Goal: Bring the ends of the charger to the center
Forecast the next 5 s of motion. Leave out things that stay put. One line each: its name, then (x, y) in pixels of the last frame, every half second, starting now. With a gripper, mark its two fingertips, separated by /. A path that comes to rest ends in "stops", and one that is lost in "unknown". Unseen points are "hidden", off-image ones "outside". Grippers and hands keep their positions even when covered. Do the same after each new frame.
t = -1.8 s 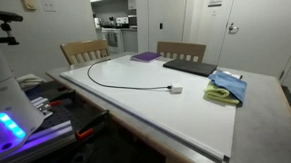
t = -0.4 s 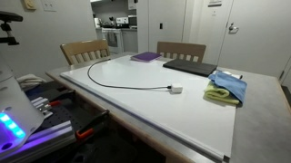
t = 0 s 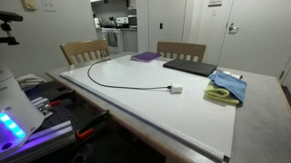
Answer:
gripper: (129, 6)/(109, 3) (121, 14)/(102, 9) (117, 25)/(99, 21) (113, 34)/(97, 32) (113, 40)/(98, 38) (113, 39)/(99, 37) (116, 40)/(102, 39) (116, 41)/(103, 41) (115, 46)/(103, 45) (113, 47)/(101, 47) (111, 48)/(100, 48)

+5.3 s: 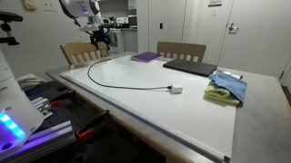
gripper: (109, 50)/(99, 50) (103, 55)/(94, 54) (100, 57)/(91, 55) (98, 60)/(88, 57) (100, 61)/(90, 59) (101, 62)/(92, 60) (100, 62)/(95, 60) (98, 61)/(98, 61) (99, 60)/(98, 60) (106, 54)/(106, 54) (111, 51)/(111, 51)

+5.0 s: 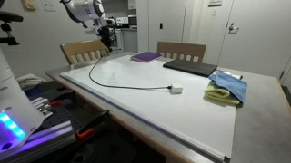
white charger with black cable: (128, 81) (128, 81) (128, 81) (129, 81) (131, 81) (131, 81) (132, 81) (133, 82) (134, 82) stops
gripper: (111, 51)/(111, 51) (111, 51)/(111, 51) (116, 54)/(116, 54) (119, 56)/(119, 56) (126, 57)/(126, 57) (126, 58)/(126, 58) (128, 59)/(128, 59) (130, 60)/(131, 60) (131, 61)/(131, 61) (130, 64)/(130, 64) (128, 67)/(130, 68)

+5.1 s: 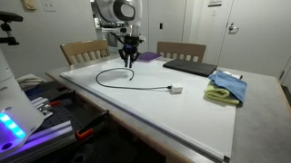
gripper: (127, 67)/(130, 68) (122, 60)/(133, 61) (122, 55)/(138, 56) (122, 55)/(137, 57) (133, 58)/(145, 58) (145, 60)/(152, 60) (151, 62)/(155, 65) (157, 61)/(161, 67) (158, 61)/(161, 67) (166, 69)/(168, 71) (170, 76)/(170, 73)

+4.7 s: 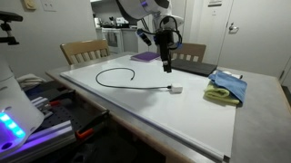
gripper: (167, 71)/(169, 73) (171, 79)/(169, 74) (169, 84)/(166, 77) (171, 90)/(167, 83) (169, 94)/(167, 85) (169, 93)/(167, 83) (172, 87)/(169, 78) (176, 86)/(172, 77) (178, 94)/(174, 85) (179, 98)/(175, 90) (179, 97)/(176, 92)

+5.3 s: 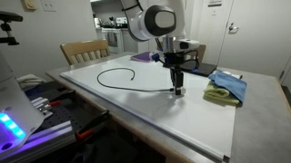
white charger with black cable: (137, 84) (133, 81) (132, 80) (129, 79) (126, 77) (124, 76) (122, 76) (121, 76) (120, 75) (118, 75) (117, 74)
gripper: (178, 94)/(175, 90) (173, 86)/(169, 85) (173, 86)/(168, 84) (165, 79)/(159, 78) (160, 75)/(153, 74) (159, 74)/(152, 74) (148, 72)/(141, 72) (146, 71)/(139, 71) (142, 69)/(134, 69) (138, 67)/(131, 68) (131, 67)/(125, 68)

